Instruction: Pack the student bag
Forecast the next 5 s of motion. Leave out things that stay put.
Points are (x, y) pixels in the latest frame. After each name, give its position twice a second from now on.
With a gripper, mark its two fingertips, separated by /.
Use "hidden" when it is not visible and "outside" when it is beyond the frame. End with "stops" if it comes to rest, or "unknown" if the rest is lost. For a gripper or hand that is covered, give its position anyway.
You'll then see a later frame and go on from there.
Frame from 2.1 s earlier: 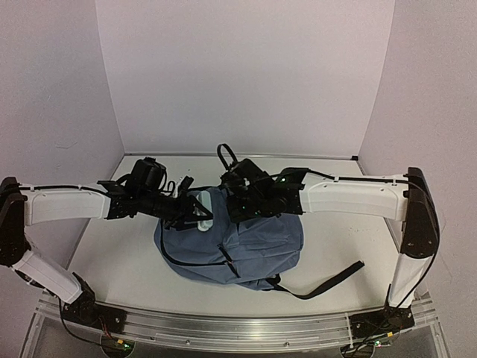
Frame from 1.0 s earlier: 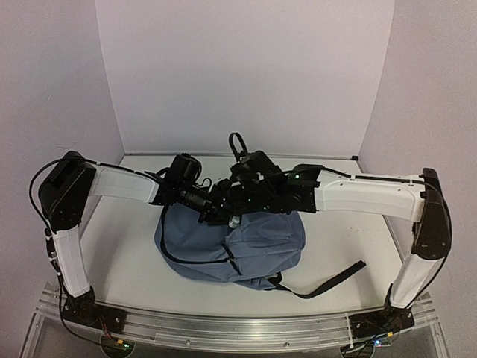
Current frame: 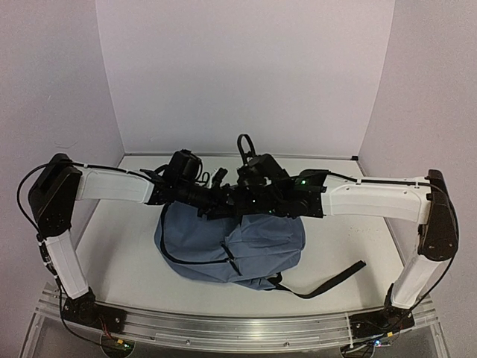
blue backpack: (231, 236) (231, 236) (231, 236) (231, 235) (235, 227) (241, 217) (233, 223) (215, 242) (211, 246) stops
left gripper: (243, 203)/(236, 216) (220, 199)/(199, 210) (177, 201)/(150, 215) (174, 228)/(152, 239) (177, 214)/(171, 217) (200, 170)/(196, 173) (188, 195)/(169, 208) (171, 206)/(146, 222) (156, 222)/(133, 240) (151, 229)/(141, 239) (151, 228)/(147, 233)
right gripper: (234, 212)/(237, 214) (228, 204)/(235, 214) (235, 193)/(241, 204) (231, 211)/(238, 219) (261, 174)/(267, 182) (273, 174)/(283, 180) (261, 197)/(270, 203) (245, 203)/(262, 211) (233, 212)/(249, 217) (230, 210)/(242, 215) (229, 205)/(236, 209)

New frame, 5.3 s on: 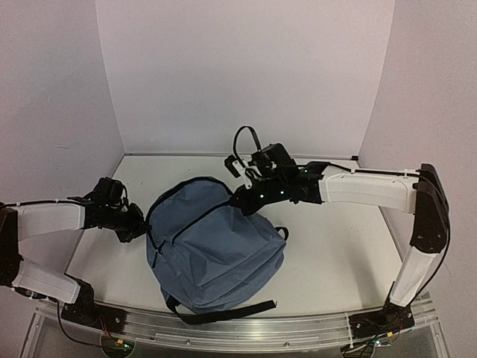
blue backpack: (212, 245) (212, 245) (204, 245) (203, 236) (203, 236) (203, 236) (203, 236) (203, 236) (203, 236) (202, 235) (199, 232)
left gripper: (151, 227)/(149, 230) (152, 223)/(150, 226) (159, 211)/(157, 213) (183, 178)/(180, 181) (198, 159)/(192, 163) (226, 201)/(217, 209) (226, 210)/(220, 213) (228, 212)/(223, 213) (227, 212)/(223, 212) (223, 211)/(220, 211) (207, 206)/(204, 206)
right gripper: (229, 202)/(233, 205) (210, 211)/(214, 214) (198, 213)/(203, 216) (206, 204)/(213, 218) (252, 186)/(257, 196) (256, 198)/(266, 207) (254, 197)/(265, 206) (252, 202)/(266, 210) (244, 210)/(261, 217) (236, 227)/(245, 232) (235, 223)/(239, 228)

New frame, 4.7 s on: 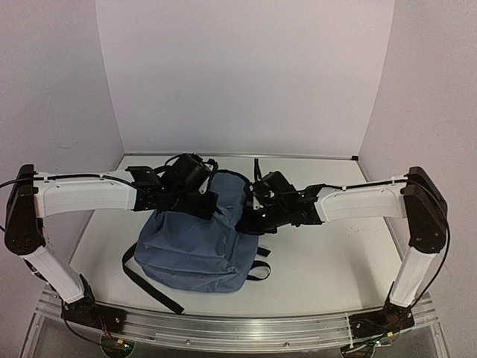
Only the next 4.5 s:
left gripper: (221, 211)/(218, 211) (200, 203)/(197, 204) (201, 203)/(198, 204) (202, 203)/(199, 204) (194, 202)/(191, 204) (180, 201)/(177, 203) (165, 201)/(162, 203) (168, 181)/(160, 189) (104, 169)/(100, 177) (94, 183)/(98, 195)
right gripper: (236, 227)/(240, 231) (234, 220)/(238, 227) (227, 216)/(236, 224) (221, 211)/(234, 222) (222, 213)/(232, 225) (227, 216)/(234, 227) (232, 216)/(238, 227) (240, 193)/(249, 205) (320, 181)/(324, 189) (348, 166)/(347, 186)

